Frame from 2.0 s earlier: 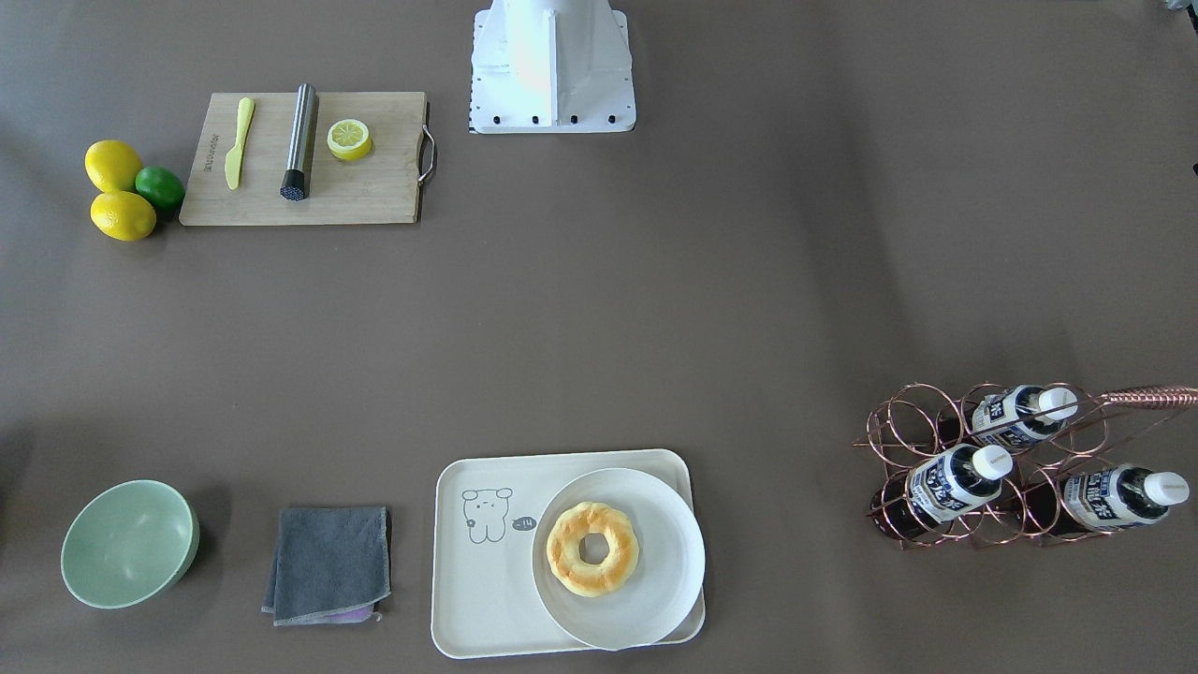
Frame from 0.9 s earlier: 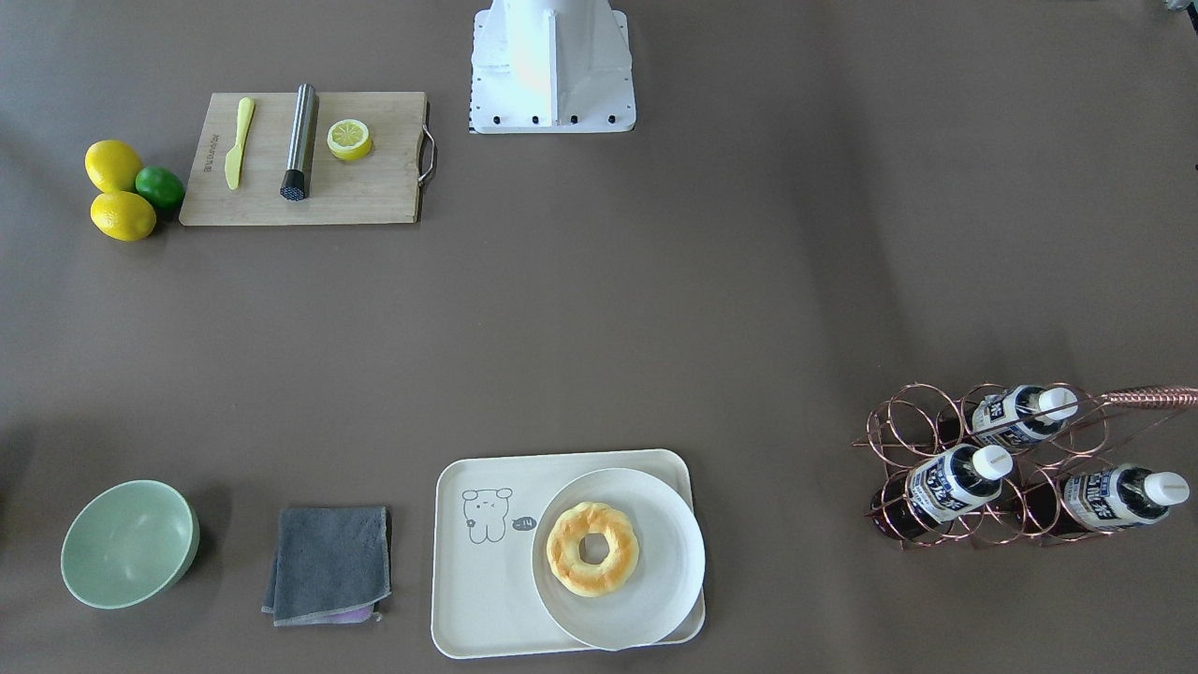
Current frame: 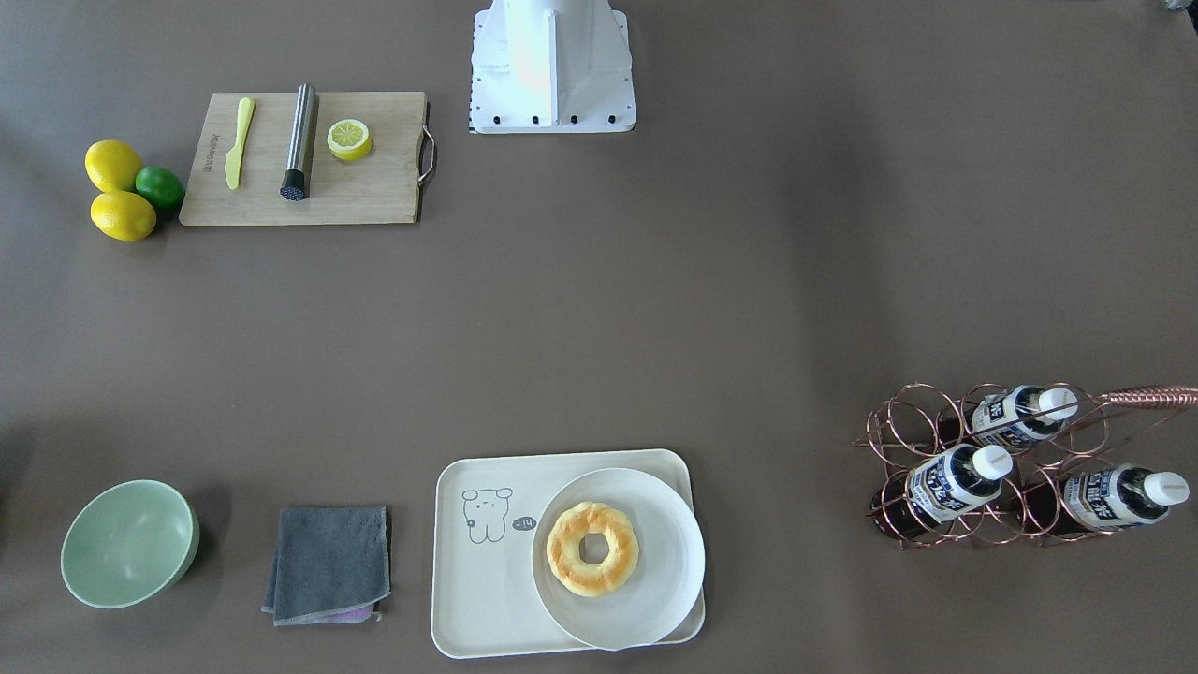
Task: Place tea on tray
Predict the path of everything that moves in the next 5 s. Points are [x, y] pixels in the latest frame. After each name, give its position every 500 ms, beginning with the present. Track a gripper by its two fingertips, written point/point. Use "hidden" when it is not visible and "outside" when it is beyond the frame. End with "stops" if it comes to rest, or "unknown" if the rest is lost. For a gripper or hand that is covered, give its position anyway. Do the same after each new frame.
robot's left gripper: outside outside outside outside/[1165, 309] [1143, 373]/[1060, 364] [1102, 404]/[1024, 395] [1089, 416]/[1023, 409] [1086, 415]/[1025, 408] [1084, 414]/[1025, 406] [1082, 415]/[1027, 408] [1074, 415]/[1032, 410]

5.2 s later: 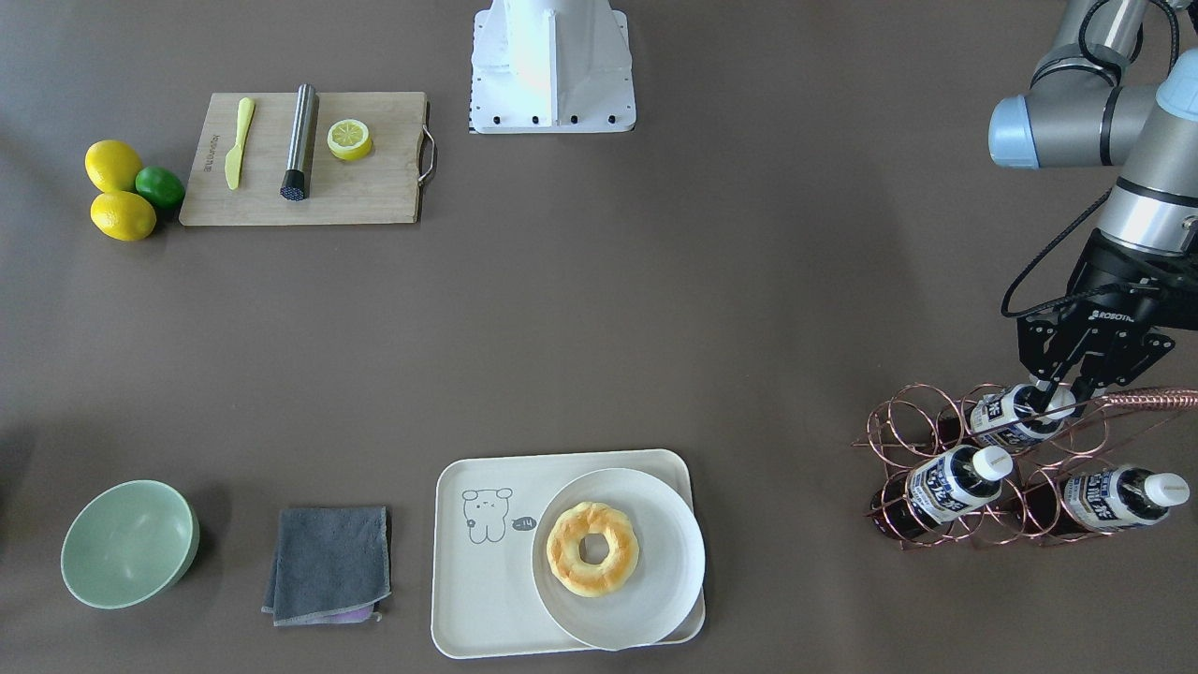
tea bottle with white cap: [1005, 416] [1043, 390] [1062, 365] [976, 336] [889, 308] [761, 294] [632, 279] [551, 268] stops
robot's left gripper: [1067, 414]/[1037, 410] [1088, 403]/[1057, 398] [1173, 340]/[1136, 334] [1195, 293]/[1155, 286] [966, 281]/[932, 268] [707, 258]/[680, 242] [574, 243]/[552, 228] [555, 234]/[533, 220] [556, 233]/[534, 218] [594, 227]/[530, 187] [777, 255]/[703, 209]

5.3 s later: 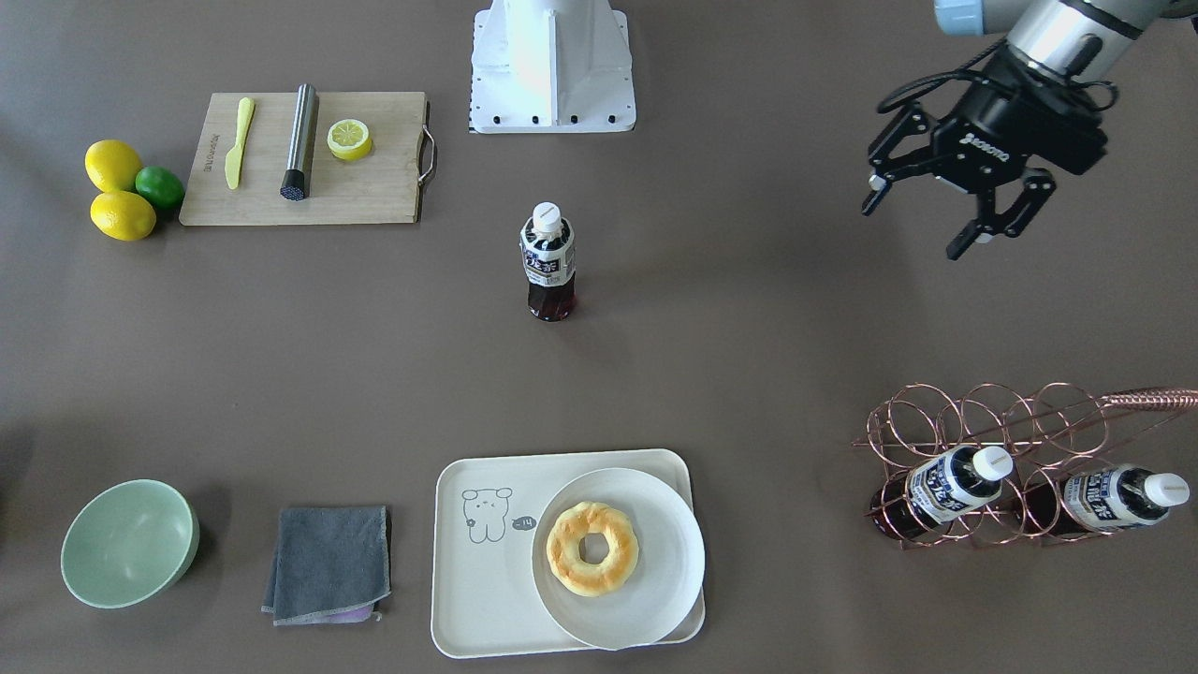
robot's left gripper: [943, 254]/[866, 212] outside/[1120, 230] outside outside outside stops
robot's right gripper: outside outside outside outside outside outside outside [214, 215]/[137, 259] [480, 207]/[395, 230] [563, 201]/[480, 212] [577, 209]/[500, 216]

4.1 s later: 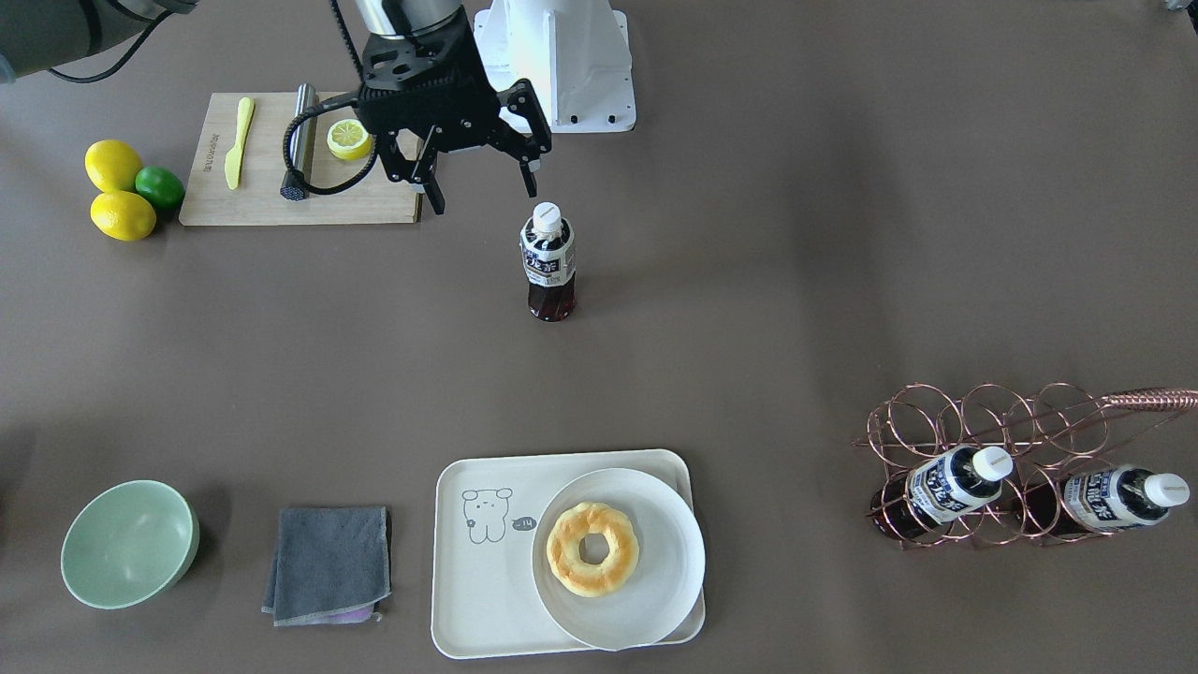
tea bottle with white cap: [548, 264] [548, 264] [548, 264] [548, 264] [548, 264] [548, 264] [534, 285] [510, 312] [484, 339] [465, 446] [458, 508]
robot's right gripper: [512, 199]/[427, 218] [567, 203]/[485, 212] [576, 212]/[502, 218] [573, 216]/[511, 220] [571, 216]/[519, 220] [562, 218]/[535, 220] [556, 225]/[528, 227] [516, 262]/[485, 265] [456, 362]/[421, 365] [455, 465]/[420, 468] [464, 500]/[429, 502]

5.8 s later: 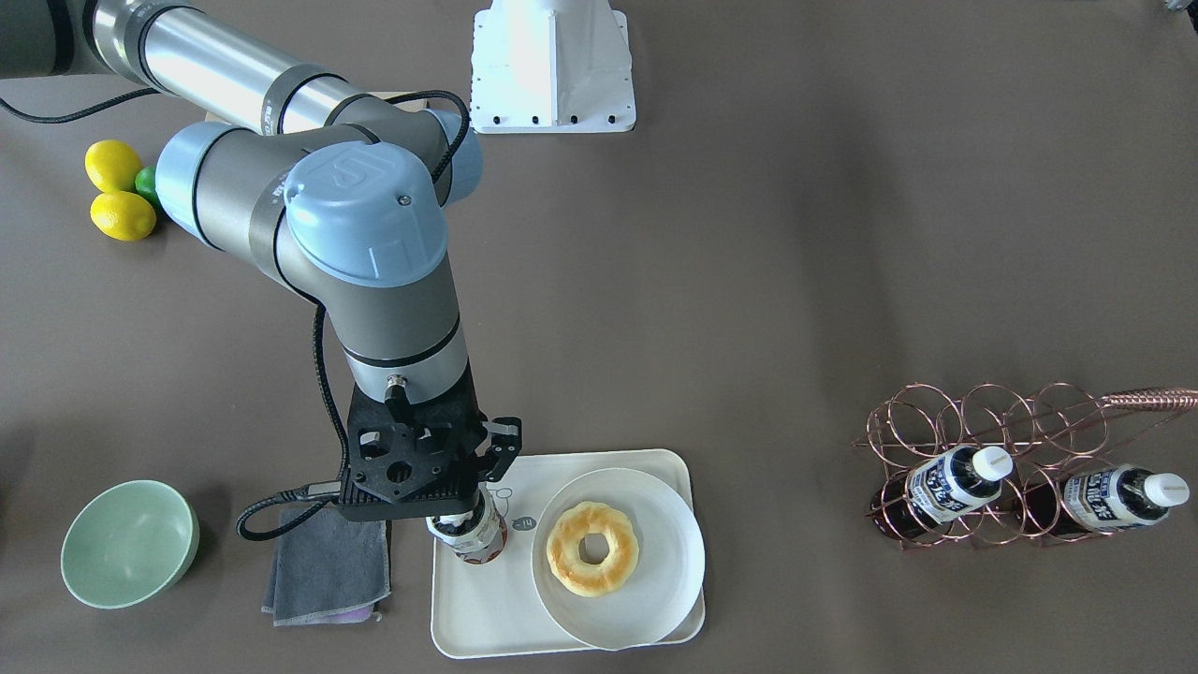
robot's right gripper: [471, 500]/[436, 503] [473, 498]/[439, 501] [495, 495]/[418, 503] [471, 494]/[367, 504] [289, 415]/[187, 429] [77, 340]/outside outside outside outside stops

